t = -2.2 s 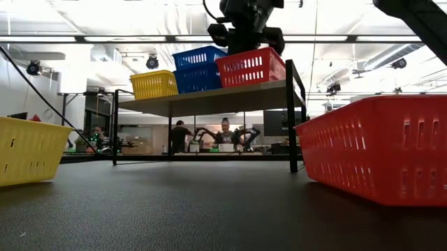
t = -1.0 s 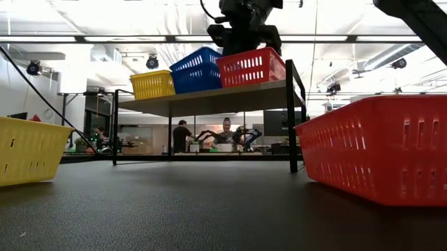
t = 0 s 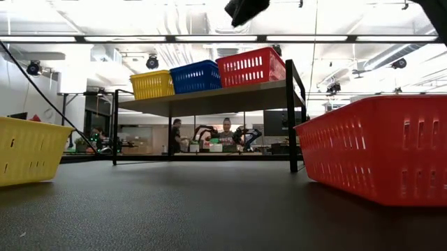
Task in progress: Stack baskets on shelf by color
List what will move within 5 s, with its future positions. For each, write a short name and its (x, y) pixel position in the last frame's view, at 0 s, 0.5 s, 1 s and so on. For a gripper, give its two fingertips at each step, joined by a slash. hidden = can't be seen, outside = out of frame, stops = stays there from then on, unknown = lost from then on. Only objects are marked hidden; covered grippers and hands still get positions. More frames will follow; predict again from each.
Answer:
left gripper: outside outside outside (117, 15)/(127, 17) (71, 58)/(94, 53) (3, 28)/(17, 27) outside outside outside (0, 17)/(3, 14) (10, 60)/(18, 55)
right gripper: (226, 10)/(235, 27) outside outside outside outside outside (303, 3)/(309, 5) (303, 4)/(309, 6) (303, 3)/(309, 5) (304, 6)/(309, 7) (305, 7)/(310, 9)

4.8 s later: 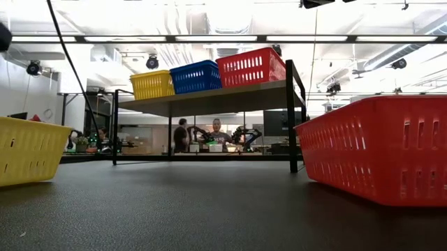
yellow plastic basket: (21, 151) (21, 151) (19, 148) (40, 106) (96, 19) (154, 2) (162, 25) (166, 52) (164, 69) (160, 74) (156, 80)
left gripper: (0, 52)/(8, 47) (25, 73)/(32, 66) (31, 73)/(36, 66) (35, 74)/(39, 67) outside outside (148, 21)/(151, 18) (155, 46)/(157, 43) (156, 63)/(159, 61) (154, 67)/(158, 63) (151, 65)/(160, 63)
right gripper: (305, 7)/(310, 8) (305, 8)/(310, 9) (305, 9)/(310, 10) (305, 11)/(311, 13) (307, 16)/(313, 18) (308, 18)/(313, 19) stops

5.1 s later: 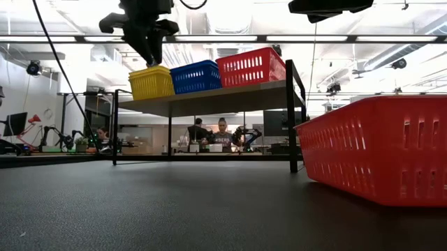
left gripper: (149, 65)/(160, 63) (157, 30)/(166, 29) outside outside outside outside outside outside outside (154, 5)/(165, 5) (154, 6)/(166, 6)
right gripper: (309, 21)/(314, 22) (310, 25)/(316, 27) (325, 30)/(331, 31) (339, 34)/(347, 36) (352, 45)/(362, 48) (360, 84)/(371, 86) (363, 119)/(379, 120) (363, 141)/(389, 142) (366, 147)/(397, 149) (368, 148)/(389, 150) (373, 141)/(381, 142)

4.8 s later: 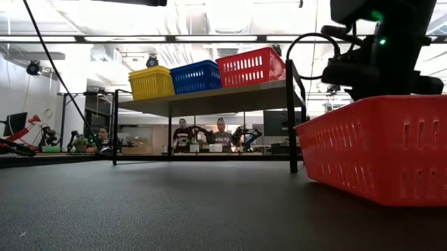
red plastic basket: hidden hidden hidden (383, 109) (337, 33) (284, 2) (253, 15) (249, 33) (250, 40) (249, 43) (250, 45)
right gripper: (372, 148)/(380, 149) (375, 130)/(383, 130) (379, 113)/(386, 112) (383, 96)/(388, 93) (352, 20)/(357, 17) outside (250, 6)/(254, 3) (249, 16)/(253, 14) (247, 26)/(251, 24) (247, 29)/(251, 27) (247, 32)/(252, 29)

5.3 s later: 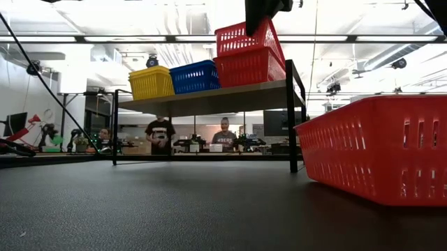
red plastic basket: (250, 47) (250, 47) (250, 47) (250, 47) (250, 53) (250, 60) (249, 65) stops
left gripper: outside outside outside outside outside outside (49, 5)/(56, 4) (49, 5)/(56, 3) (68, 15)/(75, 14) (88, 26)/(95, 24) (107, 36)/(114, 34)
right gripper: (249, 37)/(255, 33) (246, 24)/(254, 23) (234, 16)/(240, 19) (230, 22)/(236, 23) (224, 22)/(229, 24) (217, 21)/(222, 23) (213, 32)/(217, 35) (213, 62)/(217, 63) (224, 46)/(228, 48) (235, 31)/(239, 33) (247, 15)/(251, 18)

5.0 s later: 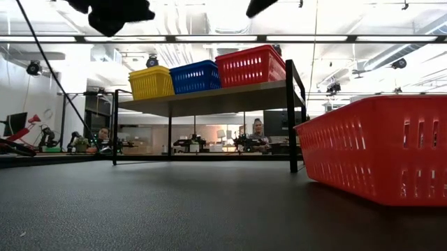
blue plastic basket: hidden hidden hidden hidden hidden hidden hidden (60, 21) (88, 21) (110, 22) (117, 24)
left gripper: (107, 36)/(114, 34) (35, 36)/(59, 34) outside outside outside outside outside outside outside outside outside
right gripper: (247, 15)/(251, 18) outside outside (297, 6)/(301, 7) (296, 6)/(300, 8) (296, 6)/(300, 8) outside outside outside outside outside

